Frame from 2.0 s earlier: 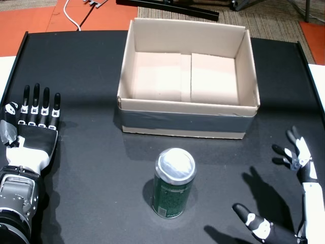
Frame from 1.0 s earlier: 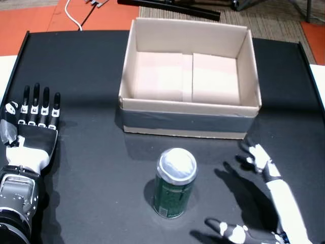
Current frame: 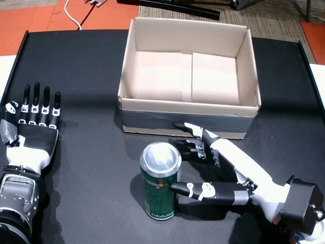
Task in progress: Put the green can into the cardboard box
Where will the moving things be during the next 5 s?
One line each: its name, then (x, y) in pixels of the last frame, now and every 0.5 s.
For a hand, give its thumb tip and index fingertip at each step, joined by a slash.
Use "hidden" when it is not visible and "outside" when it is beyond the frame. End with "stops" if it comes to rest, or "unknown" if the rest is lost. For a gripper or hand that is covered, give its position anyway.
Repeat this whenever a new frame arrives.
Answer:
green can: (160, 181) (160, 182) (159, 181) (159, 181) (155, 180) (149, 182) (151, 171) (157, 167) (160, 92) (162, 47) hidden
left robot hand: (15, 103)/(27, 85) (15, 103)/(27, 85) (15, 103)/(27, 86) (17, 103)/(29, 87) (17, 102)/(29, 86) (16, 102)/(28, 86) (12, 101)/(27, 85) (11, 100)/(27, 85) (14, 97)/(29, 83) (15, 96)/(31, 82) (18, 93)/(33, 81)
right robot hand: (172, 187)/(173, 125) (172, 196)/(171, 135) (165, 201)/(162, 139) (145, 202)/(138, 141) (138, 188)/(127, 142) (131, 193)/(123, 148) (129, 189)/(135, 152) (133, 187)/(141, 152) (133, 118)/(141, 68) (146, 83)/(145, 21) outside

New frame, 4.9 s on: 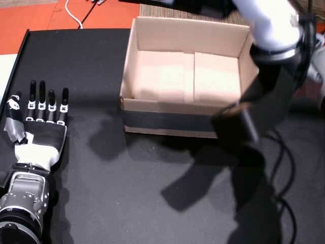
green can: hidden hidden hidden hidden (193, 22) (188, 33) (199, 53) (181, 73) (165, 85) stops
right robot hand: outside outside outside (181, 7)/(189, 1) (180, 35)/(184, 6) (174, 52)/(177, 19) (183, 72)/(186, 36) (177, 73)/(185, 33) (170, 66)/(181, 24) (169, 60)/(181, 17) outside

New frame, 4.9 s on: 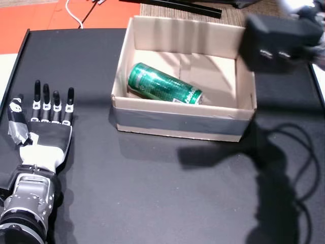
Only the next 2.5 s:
left robot hand: (20, 96)/(38, 81) (17, 96)/(35, 83) (14, 96)/(32, 85) (11, 96)/(29, 86) (7, 95)/(26, 87) (5, 95)/(23, 87)
right robot hand: outside outside outside (274, 159)/(303, 72) (296, 164)/(292, 99) (309, 167)/(286, 115)

